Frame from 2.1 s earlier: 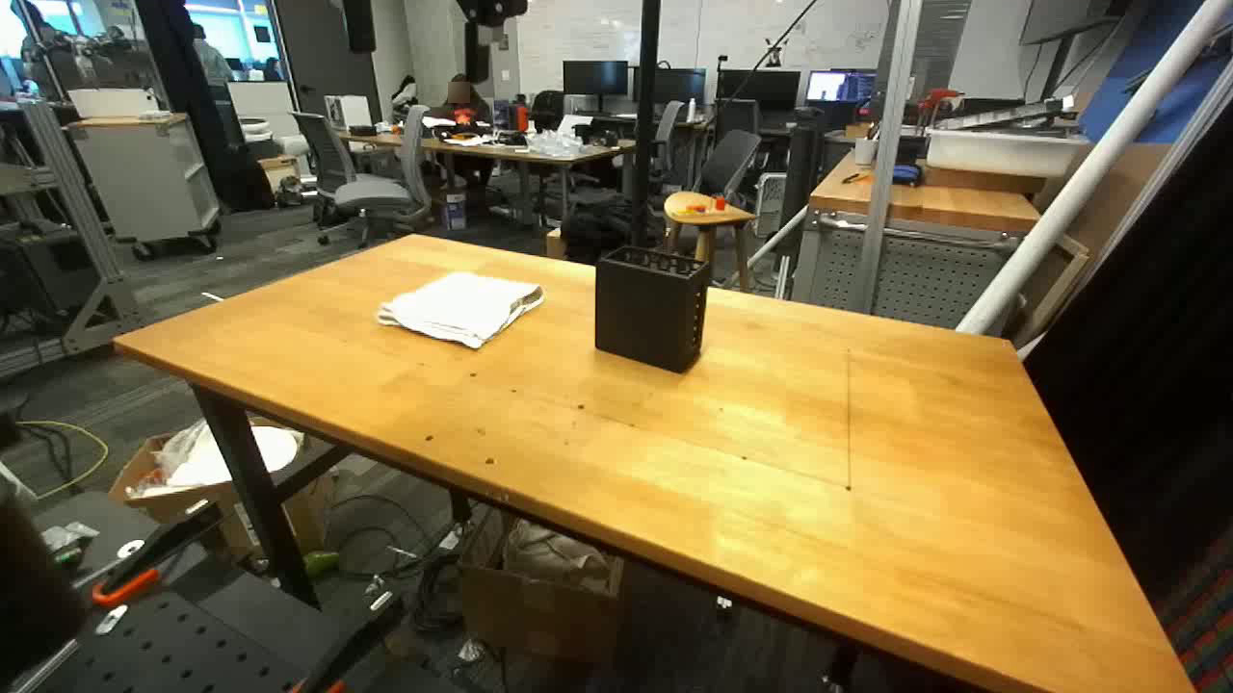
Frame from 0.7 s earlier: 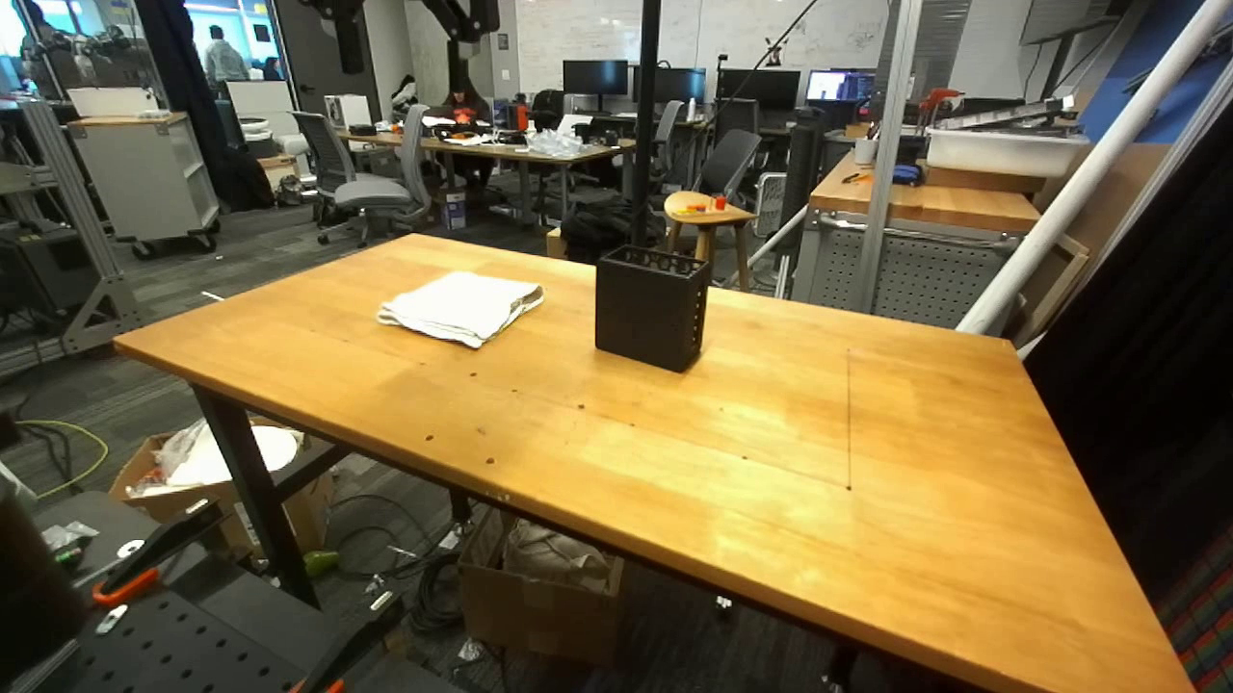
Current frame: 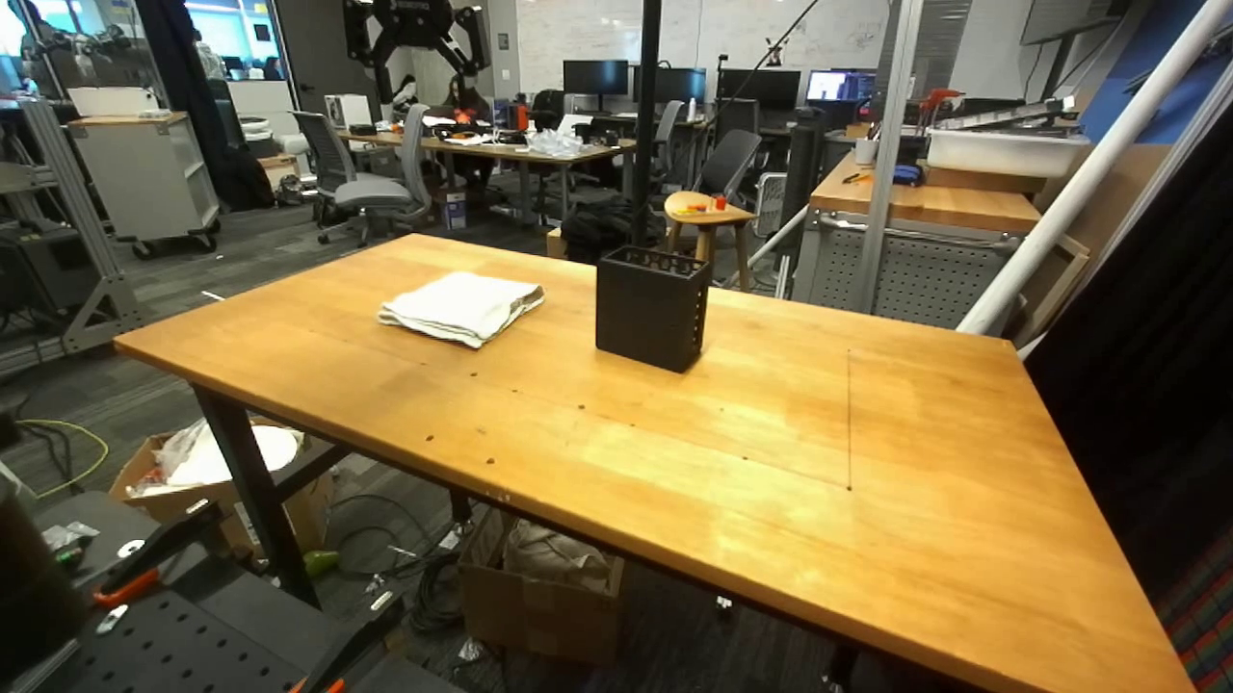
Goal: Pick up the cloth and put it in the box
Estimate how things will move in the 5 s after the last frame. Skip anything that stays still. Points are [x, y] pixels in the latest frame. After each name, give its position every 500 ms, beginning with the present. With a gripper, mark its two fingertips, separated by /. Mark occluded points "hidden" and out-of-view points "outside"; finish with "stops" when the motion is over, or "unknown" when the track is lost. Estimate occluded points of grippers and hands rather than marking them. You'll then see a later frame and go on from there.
white cloth: [460, 308] [460, 308] [460, 308] [460, 308] [460, 308] [462, 307] [467, 301] [470, 280] [478, 247] [514, 185] [592, 154]
gripper: [464, 111]/[392, 106] [482, 139]/[420, 136] [492, 180]/[434, 178] [466, 230]/[411, 227] [473, 289]/[421, 285] [491, 313]/[442, 308] [482, 314]/[457, 311] [478, 301]/[474, 301] [478, 241]/[475, 241] [518, 180]/[516, 180] [609, 151]/[606, 151]

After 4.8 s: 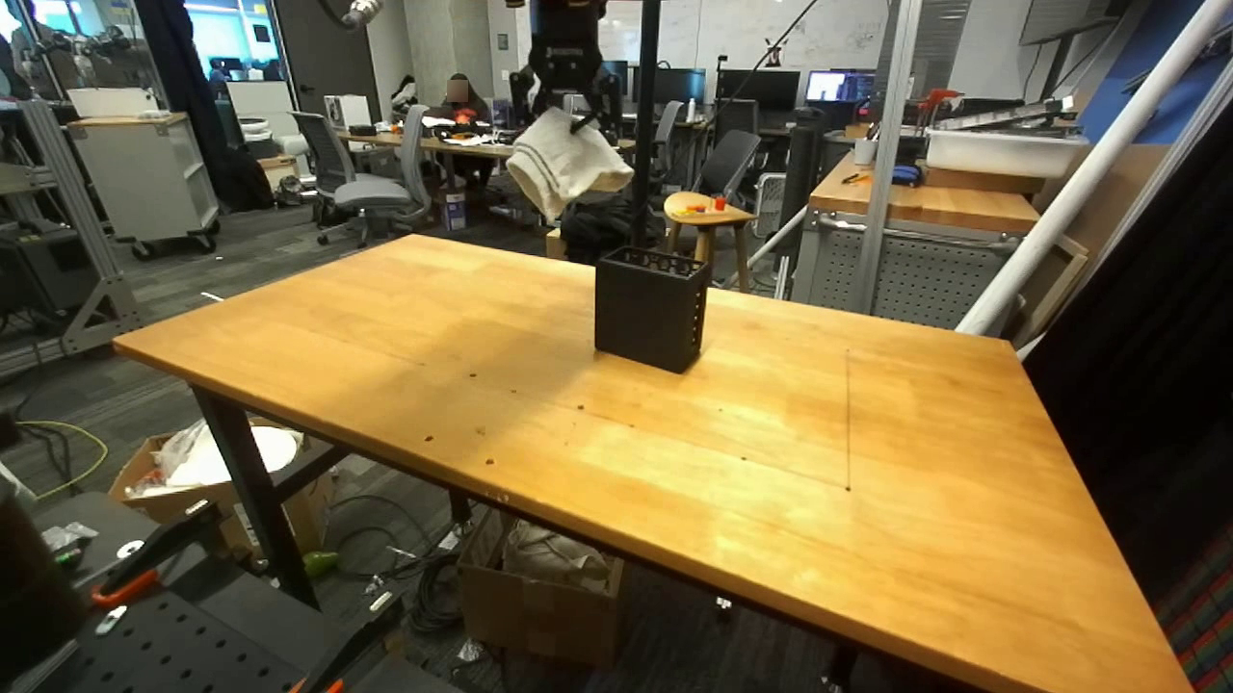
white cloth: [566, 162] [630, 142] [646, 138] [650, 164] [635, 196] [630, 227] [633, 252] stops
gripper: [573, 160]/[571, 160] [638, 139]/[634, 139] [654, 132]/[651, 132] [659, 160]/[655, 160] [642, 194]/[639, 194] [630, 227]/[627, 227] [644, 255]/[641, 255] [632, 272]/[628, 272] [633, 266]/[618, 262] [637, 209]/[586, 196] [616, 177]/[580, 169]

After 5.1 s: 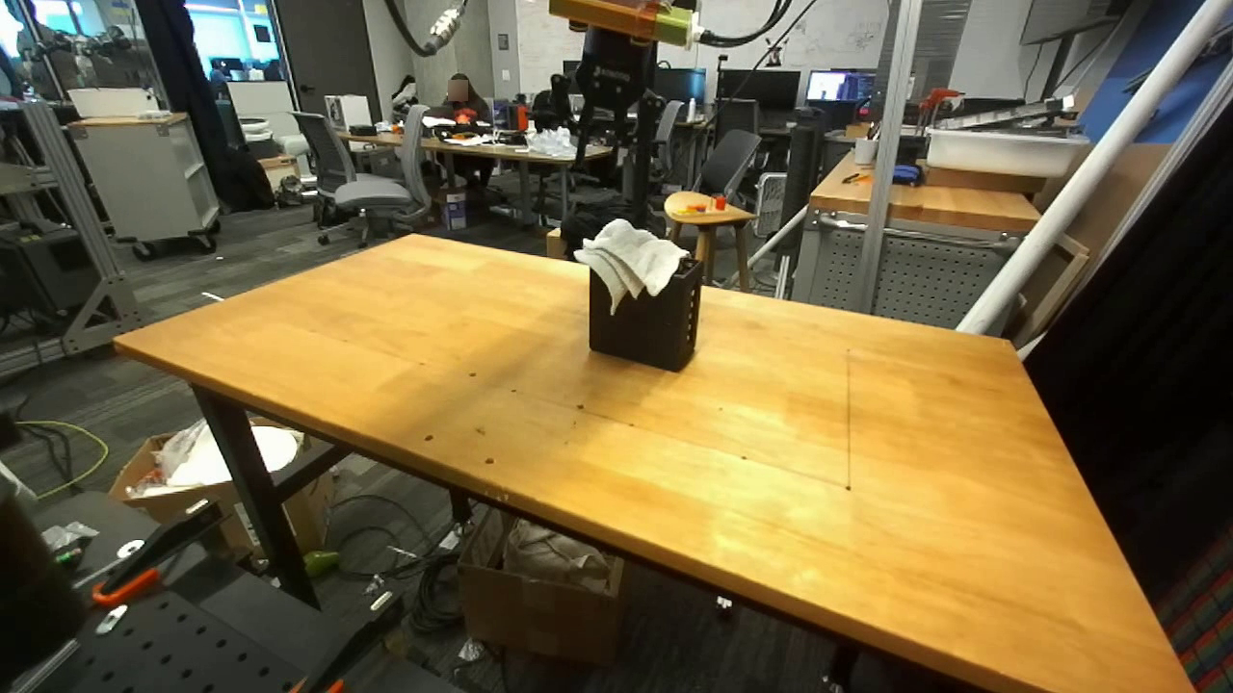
white cloth: [630, 260] [630, 260] [630, 260] [630, 260] [630, 260] [630, 262] [630, 262] [630, 259] [628, 256] [619, 254] [603, 256]
black box: [644, 308] [644, 308] [644, 308] [644, 308] [644, 308] [644, 308] [644, 308] [642, 308] [640, 310] [629, 310] [613, 314]
gripper: [613, 177]/[582, 170] [604, 180]/[603, 180] [617, 192]/[617, 192] [627, 213]/[626, 213] [637, 237]/[636, 237] [630, 244]/[629, 244] [629, 253]/[628, 253] [627, 264]/[627, 264] [626, 271]/[626, 271] [613, 284]/[613, 283] [598, 300]/[598, 300]

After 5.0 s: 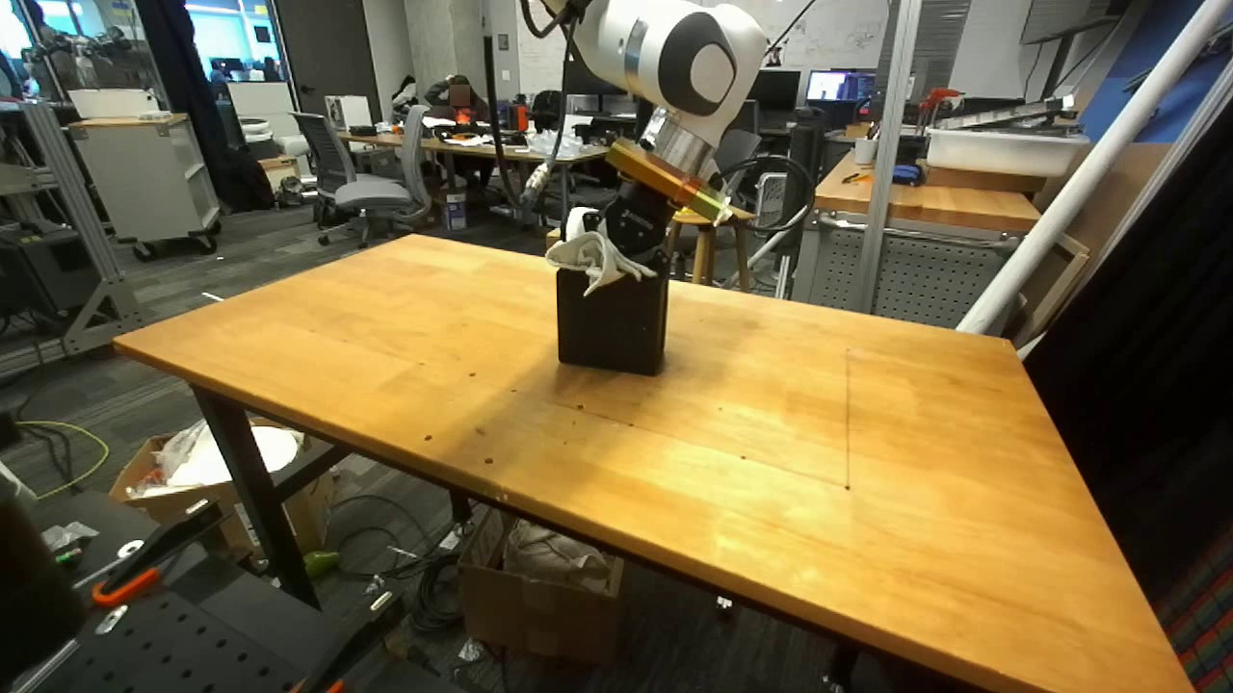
gripper: [598, 300]/[598, 300] [600, 299]/[600, 299] [623, 247]/[622, 247] [623, 204]/[623, 204] [602, 230]/[601, 230] [585, 248]/[585, 248] [578, 252]/[578, 251] [577, 255]/[576, 255] [583, 250]/[583, 250] [594, 251]/[594, 251] [599, 265]/[598, 265]

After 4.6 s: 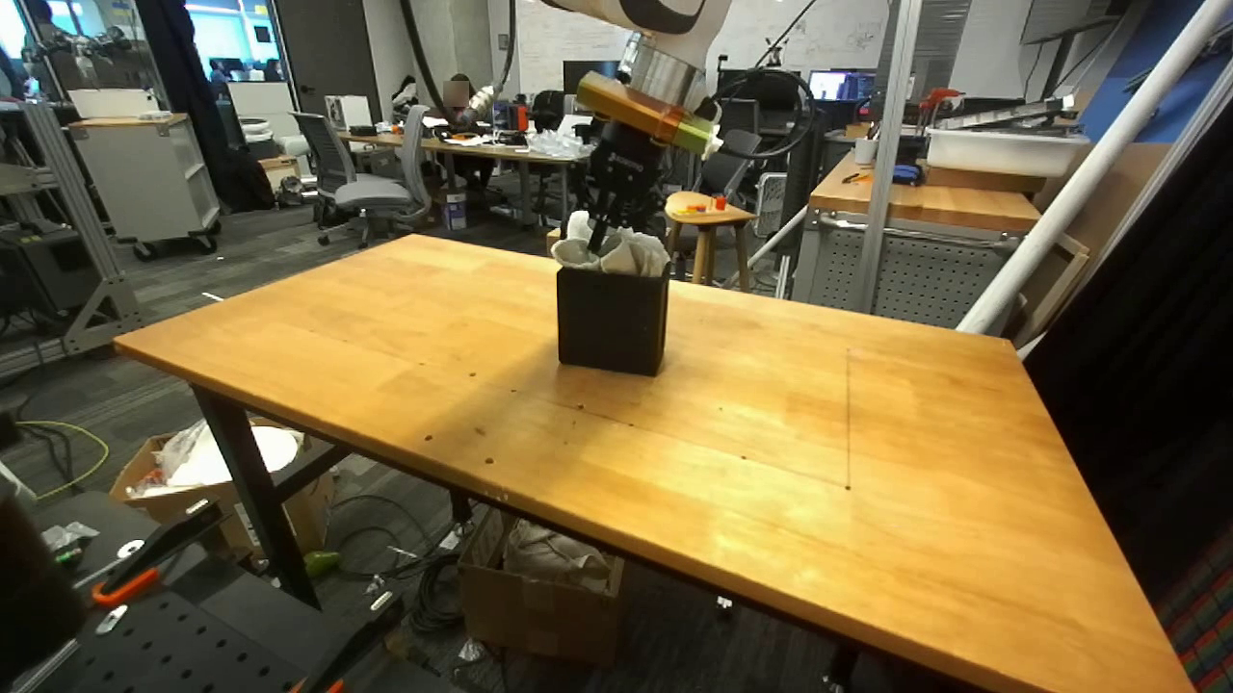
white cloth: [609, 258] [601, 261] [593, 263] [586, 265] [586, 263] [589, 260] [589, 260] [589, 260] [589, 263] [588, 275] hidden
black box: [613, 314] [605, 313] [598, 312] [591, 312] stops
gripper: [596, 254]/[595, 254] [598, 269]/[598, 269] [585, 294]/[584, 294] [566, 308]/[566, 307] [584, 274]/[584, 274] [602, 216]/[602, 215] [596, 197]/[596, 197] [597, 208]/[597, 208] [594, 233]/[593, 233] [579, 265]/[578, 265] [567, 292]/[567, 292]

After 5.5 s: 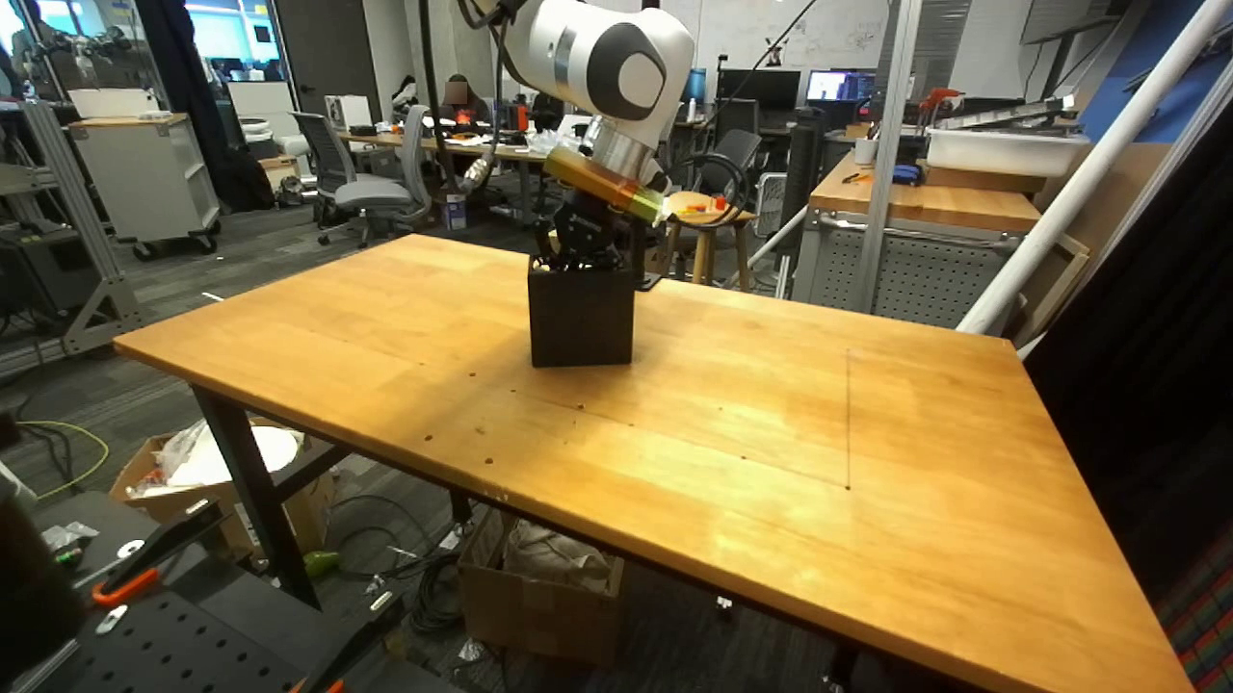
gripper: [555, 303]/[554, 303] [543, 304]/[543, 304] [545, 275]/[544, 275] [545, 234]/[544, 234] [548, 233]/[547, 232] [569, 241]/[568, 241] [569, 257]/[568, 256] [582, 292]/[582, 292] [587, 319]/[586, 319] [584, 319]/[583, 318] [561, 294]/[560, 294]

